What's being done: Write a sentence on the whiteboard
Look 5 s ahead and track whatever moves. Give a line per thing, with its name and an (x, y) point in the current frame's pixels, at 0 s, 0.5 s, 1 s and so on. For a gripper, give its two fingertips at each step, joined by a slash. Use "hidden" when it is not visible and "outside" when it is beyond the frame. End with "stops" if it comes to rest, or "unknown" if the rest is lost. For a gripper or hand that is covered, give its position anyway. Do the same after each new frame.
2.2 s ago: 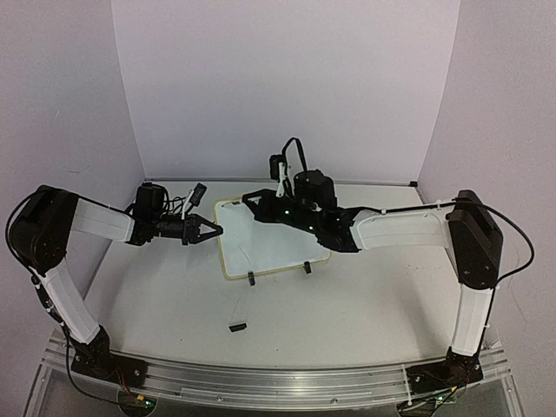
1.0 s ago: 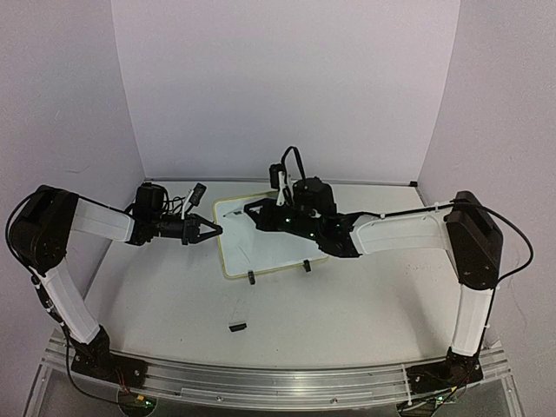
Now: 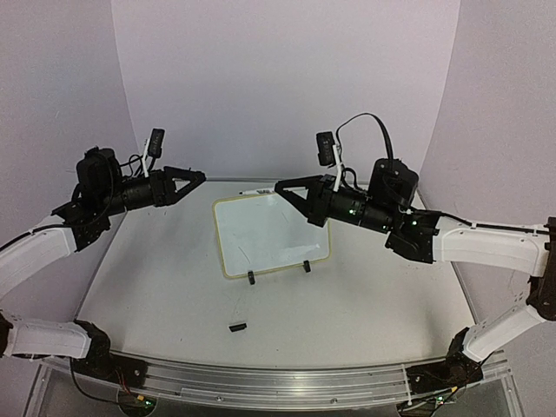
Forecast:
white marker pen: (274, 190) (273, 188) (275, 184) (273, 186) (270, 189) (266, 189) (257, 189) (256, 191) (255, 192) (254, 190) (252, 185)
left gripper: (204, 175)/(205, 179) (232, 171)/(232, 179) (247, 172)/(246, 187) (253, 172)/(253, 183) (255, 171)/(255, 177) (252, 170)/(252, 175) (247, 170)/(247, 175) (246, 171)/(246, 176) (245, 172)/(245, 178) (243, 171)/(244, 176) (241, 167)/(241, 172)
right gripper: (275, 184)/(275, 190) (273, 182)/(273, 188) (273, 178)/(273, 184) (273, 181)/(270, 187) (271, 186)/(268, 193) (266, 186)/(265, 191) (259, 179)/(258, 184) (257, 179)/(256, 185) (255, 180)/(254, 186) stops

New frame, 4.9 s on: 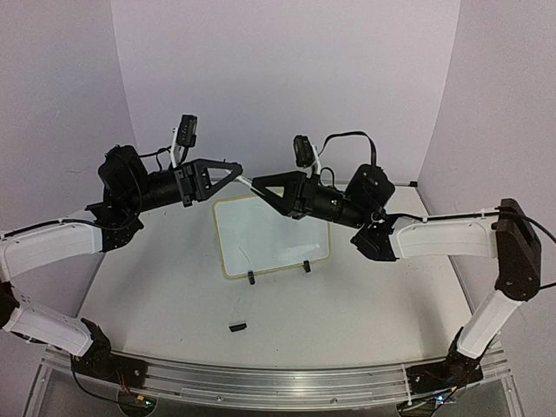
white marker pen: (252, 185) (251, 185) (253, 189) (261, 202) (270, 216) (253, 223) (245, 219) (240, 217) (239, 217) (240, 224) (243, 227)
left gripper: (241, 167)/(242, 172) (240, 167)/(241, 172) (237, 176)/(238, 181) (229, 204)/(230, 208) (222, 232)/(222, 236) (221, 241)/(221, 245) stops
right gripper: (254, 180)/(252, 187) (251, 181)/(249, 187) (252, 186)/(250, 192) (260, 200)/(259, 206) (268, 214)/(267, 220) (253, 222)/(252, 227) (243, 218)/(243, 223) (238, 215)/(238, 219) (237, 215)/(237, 219) (238, 222)/(238, 226) (241, 226)/(241, 230)

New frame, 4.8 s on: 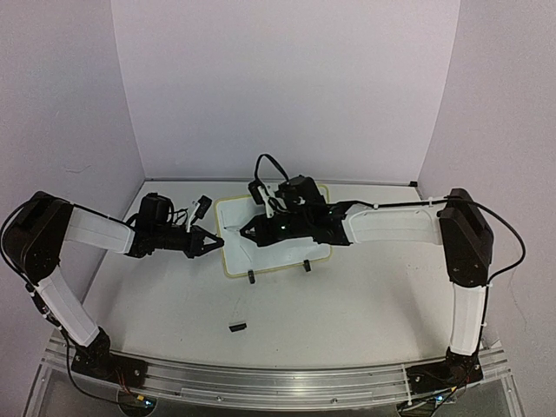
white marker pen: (242, 231) (244, 223) (240, 220) (241, 223) (245, 221) (248, 214) (245, 212) (247, 218) (251, 219) (255, 219) (258, 220)
right gripper: (240, 229)/(240, 234) (243, 222)/(242, 226) (239, 218)/(239, 224) (239, 221)/(239, 225) (243, 219)/(243, 223) (247, 212)/(247, 216) (243, 210)/(243, 215) (246, 216)/(246, 220) (249, 217)/(249, 221) (253, 217)/(253, 222) (257, 218)/(257, 223)

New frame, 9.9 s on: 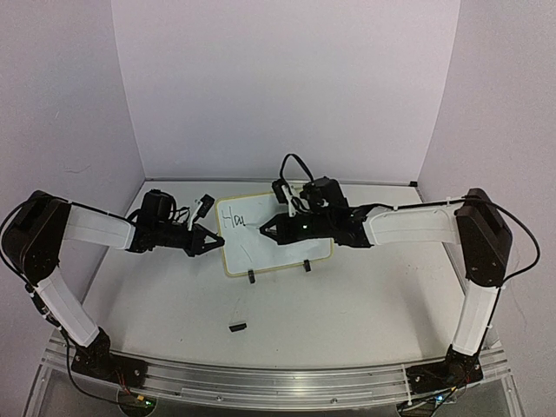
white marker pen: (261, 228) (263, 230) (259, 217) (258, 218) (264, 222) (264, 225) (263, 228) (266, 217) (268, 229) (270, 230) (267, 220)
right gripper: (260, 228)/(260, 232) (261, 229)/(261, 234) (258, 216)/(258, 220) (256, 216)/(256, 221) (262, 221)/(262, 225) (262, 224)/(262, 228) (261, 226)/(261, 231) (264, 216)/(264, 221) (267, 227)/(267, 232) (269, 228)/(269, 233) (265, 219)/(265, 224)

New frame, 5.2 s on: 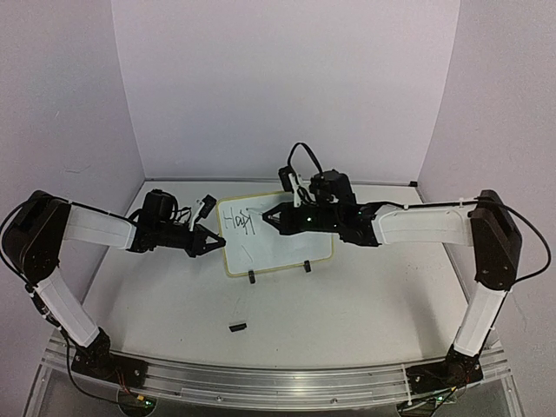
white marker pen: (264, 215) (267, 219) (270, 223) (268, 227) (270, 224) (279, 218) (279, 219) (278, 221) (279, 223) (279, 218) (278, 213)
right gripper: (262, 214)/(262, 219) (265, 217)/(265, 222) (269, 222)/(269, 226) (266, 226)/(266, 231) (269, 223)/(269, 227) (277, 217)/(277, 222) (277, 217)/(277, 222) (277, 220)/(277, 225) (277, 222)/(277, 227) (277, 216)/(277, 221) (276, 212)/(276, 217)

